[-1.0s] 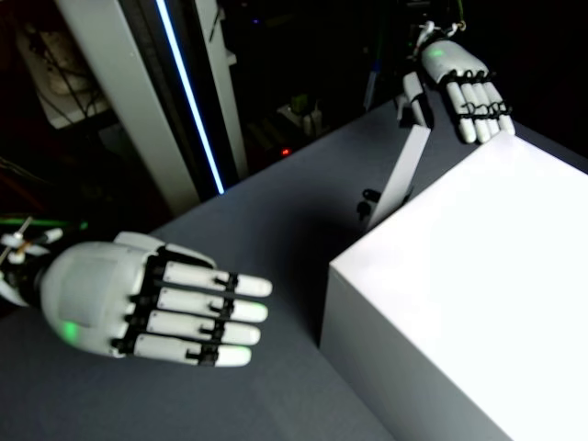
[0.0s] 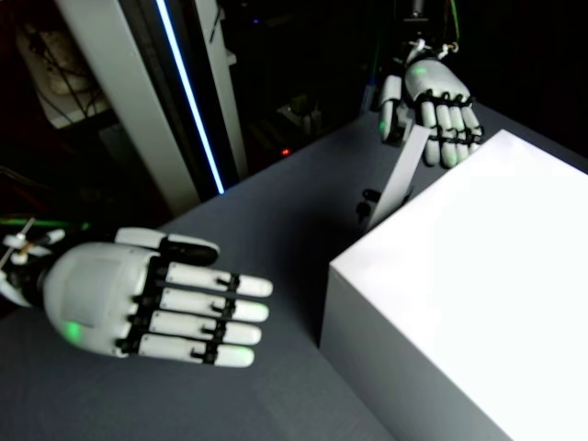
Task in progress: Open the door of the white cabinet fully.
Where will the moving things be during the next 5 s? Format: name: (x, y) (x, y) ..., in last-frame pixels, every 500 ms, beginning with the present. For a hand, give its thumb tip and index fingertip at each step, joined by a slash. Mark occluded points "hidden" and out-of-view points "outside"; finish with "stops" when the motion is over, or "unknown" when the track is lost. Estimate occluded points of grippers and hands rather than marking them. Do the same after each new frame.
white cabinet door: (386, 217) (383, 216) (377, 215) (364, 214) (339, 214) (327, 216) (312, 221) (298, 228) (287, 234) (284, 236) (282, 237)
right robot hand: (384, 141)/(432, 165) (378, 144)/(424, 168) (370, 145)/(411, 170) (357, 144)/(389, 171) (337, 149)/(356, 181) (322, 155)/(332, 184) (309, 164)/(310, 187) (298, 171)/(290, 191) (288, 173)/(274, 191) (288, 173)/(278, 194) (308, 169)/(305, 200)

